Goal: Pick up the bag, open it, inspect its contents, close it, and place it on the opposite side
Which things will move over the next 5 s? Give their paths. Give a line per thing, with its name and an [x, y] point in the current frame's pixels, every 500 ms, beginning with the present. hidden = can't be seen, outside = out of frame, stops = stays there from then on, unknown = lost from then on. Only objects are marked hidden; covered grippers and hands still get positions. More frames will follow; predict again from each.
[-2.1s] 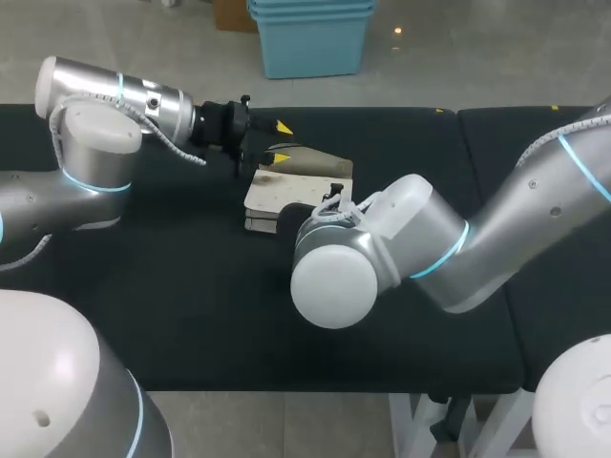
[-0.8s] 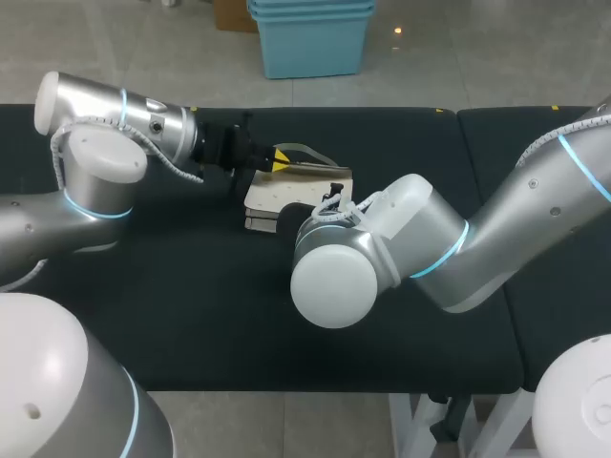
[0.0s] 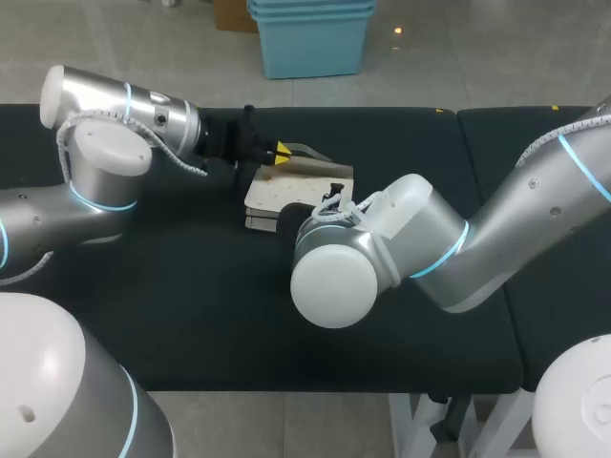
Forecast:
robot's left gripper: [284, 155] [280, 174] [278, 180] [279, 180] [277, 185] [282, 188] [282, 184] [284, 187] [281, 190] [281, 184] [284, 189]

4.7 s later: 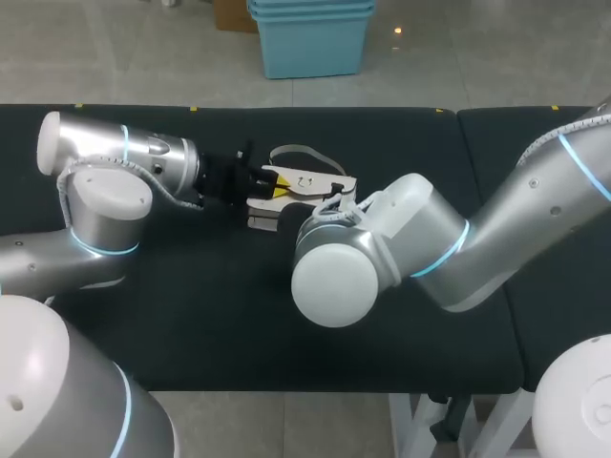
robot's left gripper: [283, 185] [283, 186] [280, 180] [282, 186] [279, 177] [263, 164] [249, 155] [239, 150] [229, 142] [246, 138] [245, 134]
robot's right gripper: [327, 214] [327, 214] [327, 214] [329, 215] [328, 214] [326, 211] [337, 199] [347, 179] [361, 174] [366, 167] [375, 145]

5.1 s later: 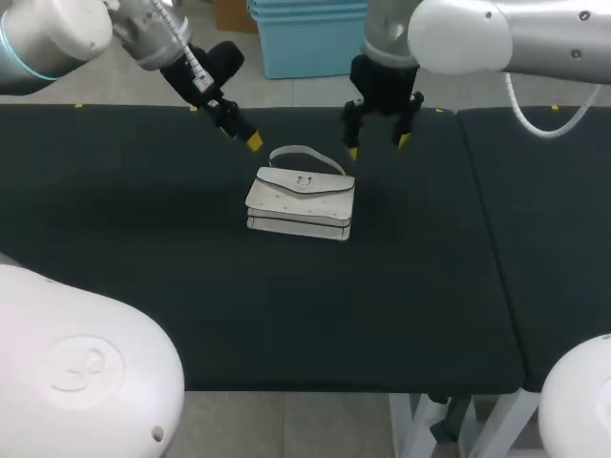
robot's left gripper: [243, 135] [241, 139] [236, 148] [239, 162] [244, 168] [249, 171] [255, 176] [258, 177] [260, 182] stops
robot's right gripper: [378, 146] [381, 150] [385, 163] [382, 171] [365, 179] [359, 183] [355, 184] [353, 185] [350, 189] stops

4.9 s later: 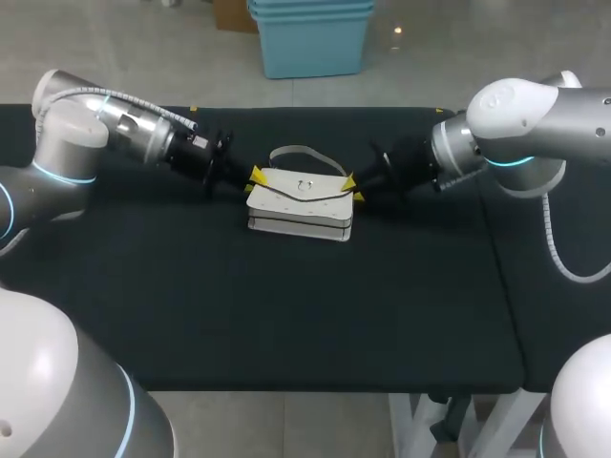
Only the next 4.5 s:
white handbag: [301, 199] [301, 198] [300, 198] [300, 198] [298, 197] [259, 177] [217, 161] [181, 146] [145, 133] [117, 125]
robot's left gripper: [259, 182] [254, 179] [253, 187] [251, 191] [250, 189] [209, 170] [165, 154] [139, 146] [99, 128] [66, 126]
robot's right gripper: [350, 193] [360, 188] [387, 183] [405, 177] [404, 175] [446, 146] [475, 136] stops

